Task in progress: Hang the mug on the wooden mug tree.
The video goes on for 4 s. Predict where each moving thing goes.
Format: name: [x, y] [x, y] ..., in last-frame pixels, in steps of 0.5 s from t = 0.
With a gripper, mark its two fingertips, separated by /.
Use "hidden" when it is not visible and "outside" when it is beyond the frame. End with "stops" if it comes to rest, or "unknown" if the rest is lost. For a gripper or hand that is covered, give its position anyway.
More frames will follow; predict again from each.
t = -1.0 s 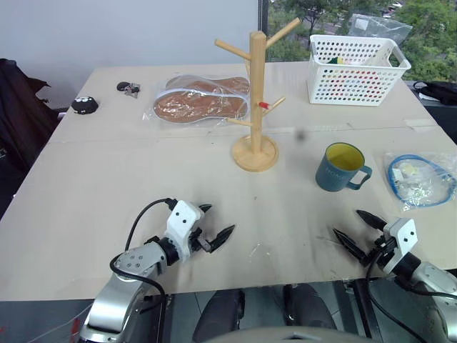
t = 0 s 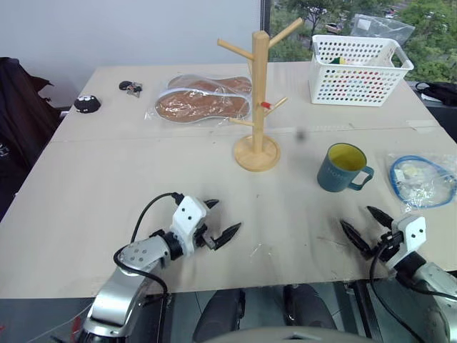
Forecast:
blue mug with yellow interior: [342, 167] [342, 167] [346, 172] [328, 166] [302, 151] [282, 138] [266, 131] [262, 130] [262, 131]
left gripper: [219, 200]/[241, 222] [254, 177]/[272, 210] [261, 172]/[279, 207] [245, 167]/[267, 195] [219, 156]/[249, 177] [208, 144]/[240, 164] [205, 142]/[238, 163] [209, 147]/[240, 167] [212, 153]/[242, 172]
right gripper: [340, 219]/[367, 207] [352, 188]/[385, 182] [362, 179]/[374, 177] [347, 164]/[352, 161] [323, 141]/[326, 135] [302, 123]/[305, 117] [284, 114]/[287, 109] [286, 113]/[300, 98] [293, 114]/[321, 86]

